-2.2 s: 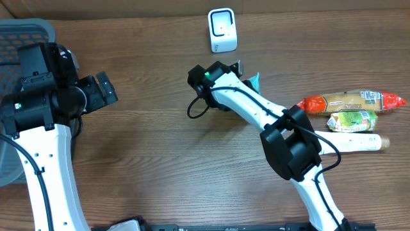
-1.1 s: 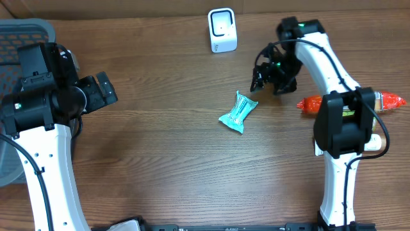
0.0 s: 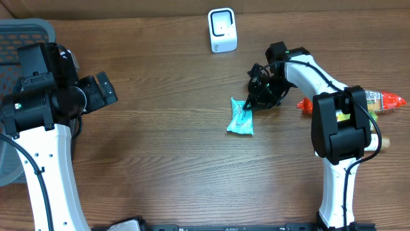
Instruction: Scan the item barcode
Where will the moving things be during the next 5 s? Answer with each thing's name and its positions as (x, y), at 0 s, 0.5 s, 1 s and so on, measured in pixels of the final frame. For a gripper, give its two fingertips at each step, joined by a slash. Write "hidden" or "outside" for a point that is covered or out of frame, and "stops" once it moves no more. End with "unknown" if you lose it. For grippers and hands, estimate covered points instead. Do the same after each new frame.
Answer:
teal snack packet: (241, 117) (269, 116) (275, 122) (250, 135) (245, 132) (244, 132) (244, 132) (244, 132) (243, 133) (266, 108) (271, 110)
robot's right gripper: (247, 110)/(248, 110) (274, 106)/(274, 106) (273, 111)/(274, 111) (238, 130)/(254, 121) (232, 121)/(250, 114) (247, 98)/(268, 99) (243, 128)/(258, 129) (243, 138)/(254, 140) (246, 142)/(247, 142) (270, 116)/(271, 116) (280, 108)/(281, 108)

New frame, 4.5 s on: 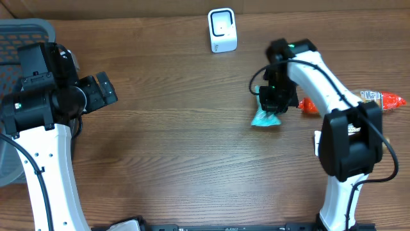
teal snack packet: (266, 108) (271, 110) (275, 112) (277, 114) (277, 114) (277, 114) (277, 114) (264, 125) (258, 128) stops
robot's right gripper: (270, 116)/(271, 116) (280, 108)/(281, 108) (262, 120)/(272, 114) (254, 120)/(268, 113) (290, 72)/(310, 72) (282, 91)/(297, 83) (279, 106)/(290, 100) (271, 116)/(271, 116) (268, 93)/(268, 93) (262, 118)/(279, 114) (260, 123)/(277, 118)

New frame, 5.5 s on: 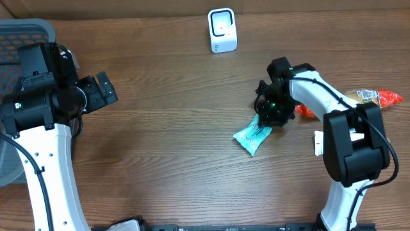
teal snack packet: (254, 133) (252, 135) (250, 136) (247, 137) (242, 144) (240, 145) (240, 144) (245, 137) (253, 125) (262, 114) (270, 123)
robot's right gripper: (261, 128)/(266, 128) (255, 126)/(255, 126) (264, 104)/(276, 103) (259, 125)/(272, 128) (250, 130)/(265, 133) (243, 128)/(259, 128) (242, 136)/(251, 136) (252, 131)/(252, 131) (278, 114)/(278, 114) (271, 115)/(275, 112) (246, 134)/(254, 126)

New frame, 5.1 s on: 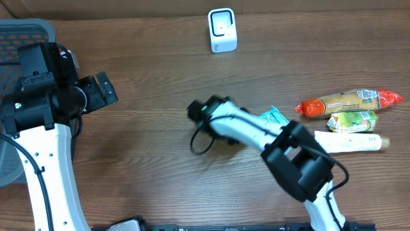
teal snack packet: (272, 124) (280, 128) (283, 129) (262, 129) (214, 125) (231, 129) (231, 136) (226, 146) (226, 145) (229, 143) (230, 146)
robot's right gripper: (251, 130)/(260, 123) (263, 124)/(272, 119) (273, 126)/(279, 123) (249, 130)/(250, 130) (210, 117)/(210, 117) (230, 121)/(230, 121) (238, 124)/(238, 124) (216, 146)/(216, 146) (220, 141)/(220, 140) (229, 131)/(234, 127) (226, 117)/(242, 108)

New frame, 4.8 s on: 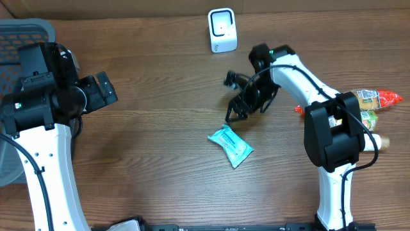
teal snack packet: (231, 146) (229, 147) (229, 147) (230, 147) (230, 146) (231, 146) (233, 140) (223, 128) (226, 132) (227, 133) (232, 131)
robot's right gripper: (228, 121)/(237, 114) (219, 132)/(239, 119) (221, 131)/(246, 111) (227, 160)/(243, 144) (222, 164)/(235, 147) (235, 150)/(246, 139) (246, 147)/(247, 146) (222, 134)/(223, 133) (229, 143)/(234, 143) (227, 134)/(249, 132) (242, 127)/(269, 123)

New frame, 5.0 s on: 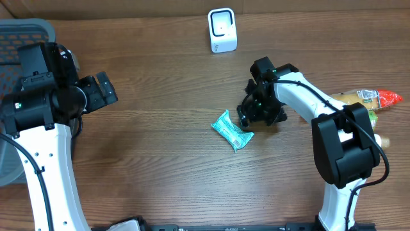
teal snack packet: (232, 131) (232, 131) (232, 131) (232, 131) (232, 131) (241, 127) (257, 126) stops
robot's right gripper: (242, 127)/(269, 123) (256, 119)/(285, 114) (250, 111)/(250, 111) (232, 133)/(232, 133) (215, 142)/(215, 142) (229, 122)/(230, 121) (243, 116)/(257, 113) (268, 93)/(288, 93) (272, 110)/(292, 113) (263, 119)/(278, 121) (260, 123)/(271, 126)

